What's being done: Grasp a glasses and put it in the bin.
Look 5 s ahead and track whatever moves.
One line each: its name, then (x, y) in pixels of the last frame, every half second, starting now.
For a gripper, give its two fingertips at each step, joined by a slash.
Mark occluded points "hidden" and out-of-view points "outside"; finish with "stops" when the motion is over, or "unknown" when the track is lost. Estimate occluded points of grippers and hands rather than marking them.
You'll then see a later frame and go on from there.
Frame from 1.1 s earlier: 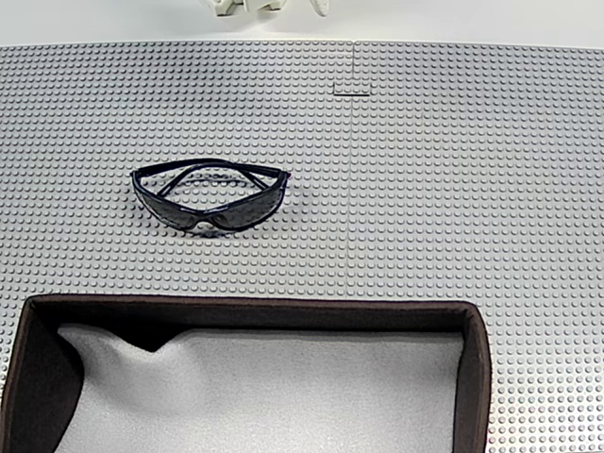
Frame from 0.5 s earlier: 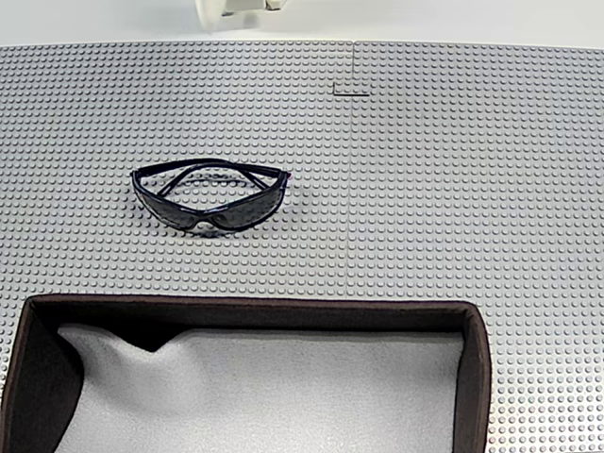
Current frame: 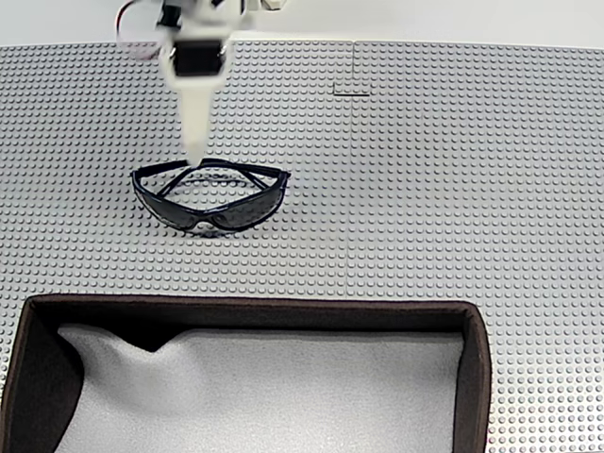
black sunglasses: (210, 195) (210, 195) (211, 205) (211, 220) (214, 230) (213, 224) (189, 239) (174, 241) (200, 359) (175, 428) (153, 437)
white robot gripper: (194, 164)/(196, 159) (200, 193)/(201, 181) (222, 213)/(220, 204) (227, 235)/(223, 216) (228, 268)/(224, 237) (225, 261)/(224, 243) (193, 241)/(195, 234) (182, 202)/(185, 206) (196, 281)/(198, 257) (199, 228)/(199, 212) (203, 119)/(199, 125)

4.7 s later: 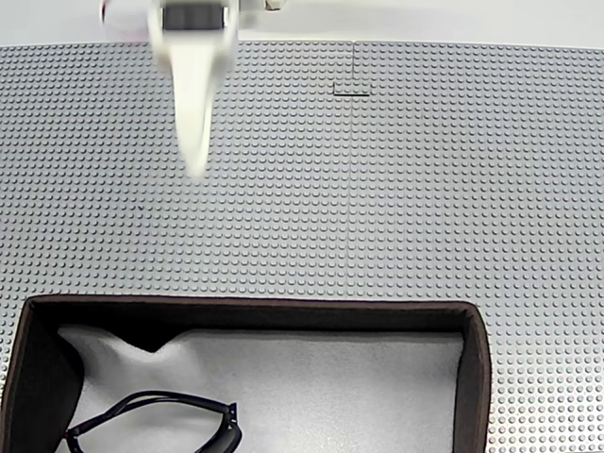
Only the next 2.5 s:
white robot gripper: (196, 176)/(196, 172) (207, 82)/(200, 94) (214, 48)/(203, 63) (215, 44)/(203, 58) (202, 19)/(195, 28) (193, 4)/(191, 9)

